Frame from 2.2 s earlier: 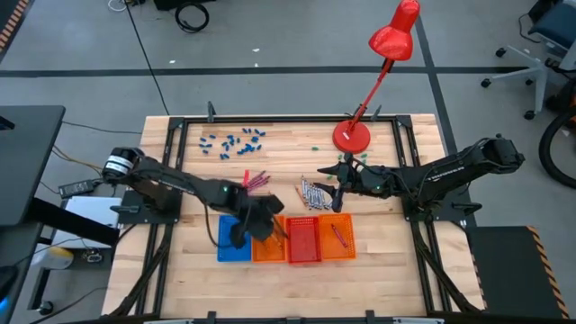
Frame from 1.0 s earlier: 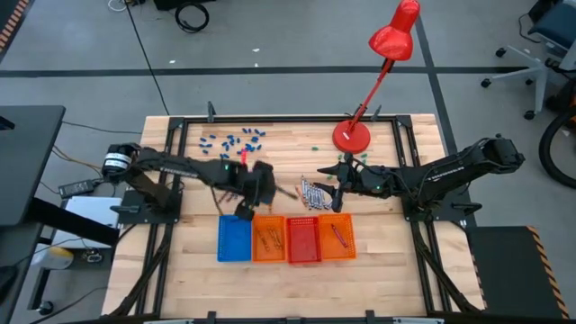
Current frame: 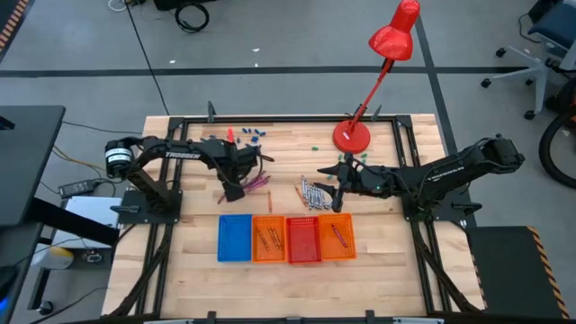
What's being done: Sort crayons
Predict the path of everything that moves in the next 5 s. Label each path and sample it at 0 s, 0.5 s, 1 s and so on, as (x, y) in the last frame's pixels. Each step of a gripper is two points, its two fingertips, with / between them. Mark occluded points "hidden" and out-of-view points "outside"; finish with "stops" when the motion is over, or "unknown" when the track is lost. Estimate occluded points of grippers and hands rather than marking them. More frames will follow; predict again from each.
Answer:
purple crayon: (225, 194) hidden hidden hidden hidden hidden (277, 192) (302, 202) (322, 217) (328, 230) (332, 235)
robot's left gripper: (230, 180)/(232, 185) (221, 190)/(223, 194) (225, 188)/(228, 193) (223, 192)/(226, 196) (224, 193)/(224, 194) (240, 184)/(241, 185) (273, 189)/(273, 191) (304, 197)/(304, 199) (327, 213)/(327, 215) (329, 232)/(328, 233) (331, 231)/(328, 234)
robot's right gripper: (314, 183)/(318, 171) (314, 184)/(318, 171) (314, 183)/(318, 171) (314, 183)/(318, 171) (314, 183)/(318, 171) (314, 184)/(318, 171) (322, 164)/(330, 154) (324, 162)/(333, 153) stops

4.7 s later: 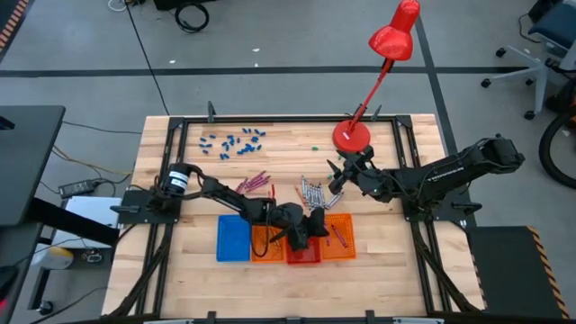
robot's left gripper: (329, 233)/(328, 234) (335, 223)/(332, 227) (313, 194)/(311, 197) (277, 193)/(277, 194) (256, 182)/(256, 182) (259, 169)/(260, 172) (252, 173)/(253, 178) (252, 171)/(254, 176) (252, 177)/(254, 182) (251, 181)/(251, 182) (257, 177)/(257, 178)
robot's right gripper: (327, 160)/(336, 151) (327, 160)/(336, 151) (327, 162)/(336, 153) (323, 172)/(330, 163) stops

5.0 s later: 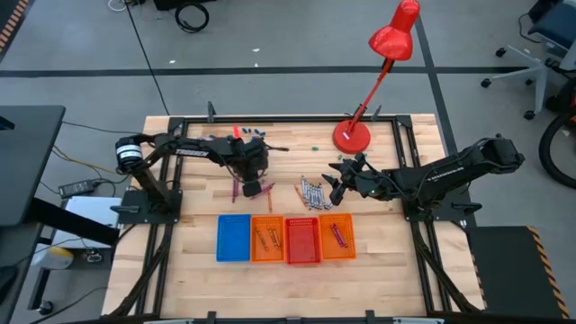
purple crayon: (258, 175) (288, 185) (302, 189) (312, 191) (322, 193) (324, 193) (324, 194) (323, 194) (327, 206) (326, 228) (323, 235)
robot's left gripper: (257, 177)/(257, 178) (287, 184)/(287, 185) (316, 204)/(315, 206) (322, 208)/(322, 211) (324, 194)/(324, 197) (324, 194)/(324, 196) (324, 194)/(324, 196) (324, 191)/(323, 200) (303, 181)/(299, 193) (264, 156)/(264, 169) (261, 134)/(260, 147)
robot's right gripper: (322, 175)/(329, 165) (323, 173)/(330, 163) (326, 168)/(334, 159) (326, 181)/(332, 171) (324, 200)/(328, 189) (317, 200)/(321, 189) (318, 194)/(318, 192) (319, 196)/(320, 193) (326, 211)/(327, 210) (329, 243)/(331, 242) (335, 250)/(341, 247)

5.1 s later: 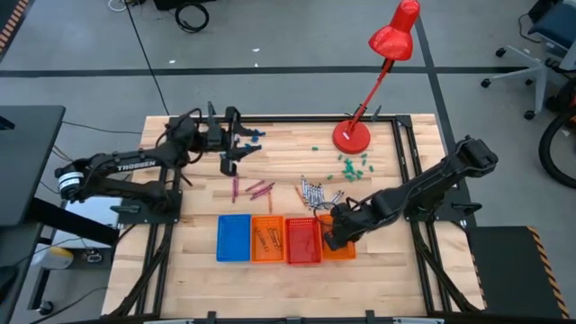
gray crayon: (308, 193) (308, 193) hidden (308, 193) (310, 193) (313, 191) (319, 184) (320, 183) (320, 182) (320, 182) hidden
robot's left gripper: (261, 134)/(260, 146) (263, 149)/(261, 159) (252, 156)/(251, 166) (252, 155)/(252, 165) (251, 151)/(252, 161) (251, 150)/(252, 161) (251, 151)/(252, 161) (251, 151)/(252, 161) (251, 151)/(252, 161) (239, 143)/(240, 154) (236, 142)/(238, 153)
robot's right gripper: (333, 244)/(338, 242) (328, 204)/(333, 201) (313, 186)/(318, 182) (298, 181)/(303, 177) (300, 186)/(304, 182) (297, 179)/(297, 178) (295, 176)/(298, 172) (302, 183)/(305, 178) (302, 184)/(303, 183) (302, 182)/(303, 181) (301, 213)/(302, 212)

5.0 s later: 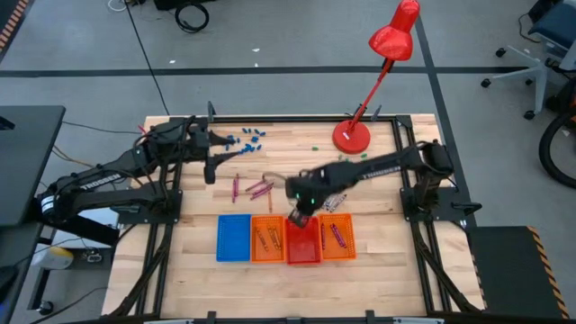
orange crayon: hidden (299, 197) (299, 197) hidden hidden (297, 197) (290, 196) (283, 200) (274, 224) (270, 236) (269, 237)
robot's left gripper: (236, 142)/(238, 153) (234, 132)/(237, 143) stops
robot's right gripper: (301, 213)/(302, 212) (305, 234)/(306, 233) (297, 232)/(302, 228) (295, 200)/(300, 195) (298, 197)/(302, 192) (299, 197)/(301, 194) (294, 194)/(295, 193) (271, 197)/(272, 196) (264, 224)/(265, 223) (265, 229)/(268, 226) (298, 195)/(302, 191)

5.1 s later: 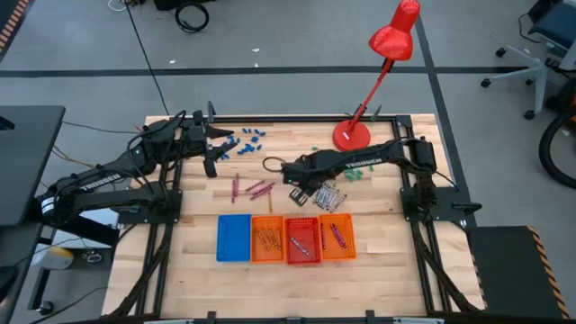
gray crayon: hidden (320, 182) (320, 181) (317, 181) (307, 181) (304, 185) (304, 185) (305, 188) (306, 189) (305, 194) (301, 203)
robot's left gripper: (234, 132)/(237, 143) (234, 135)/(237, 145) (234, 135)/(237, 146) (234, 130)/(237, 142) (236, 131)/(239, 142) (247, 131)/(250, 142) (246, 130)/(249, 140) (246, 129)/(249, 140) stops
robot's right gripper: (307, 188)/(311, 184) (320, 184)/(324, 180) (325, 179)/(329, 175) (320, 174)/(324, 169) (305, 165)/(308, 161) (297, 179)/(301, 174) (300, 179)/(304, 174) (301, 185)/(305, 181) (304, 185)/(304, 185) (302, 184)/(303, 183) (297, 199)/(298, 197)

